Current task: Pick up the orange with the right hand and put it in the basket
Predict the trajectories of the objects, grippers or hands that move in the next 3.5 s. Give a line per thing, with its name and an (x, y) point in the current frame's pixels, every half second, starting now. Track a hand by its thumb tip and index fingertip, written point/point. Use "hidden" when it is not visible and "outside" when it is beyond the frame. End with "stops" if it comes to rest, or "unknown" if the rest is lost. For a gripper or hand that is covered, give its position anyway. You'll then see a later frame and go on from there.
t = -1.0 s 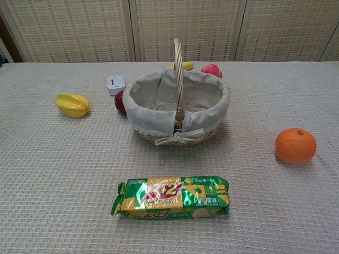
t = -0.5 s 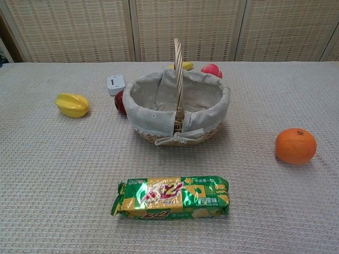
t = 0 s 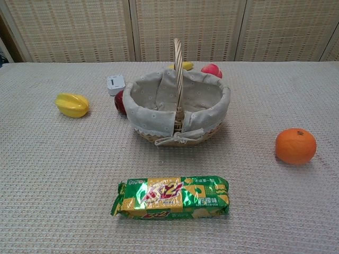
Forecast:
orange: (296, 146) (296, 146) (295, 145) (278, 122) (246, 65) (204, 72) (188, 86) (166, 105)
five-fingered robot hand: outside (314, 164)/(295, 107) (288, 159)/(276, 115) (266, 135)/(260, 111) (231, 77)/(227, 53) (189, 84)/(188, 59) (196, 90)/(194, 62) (203, 87)/(202, 63)

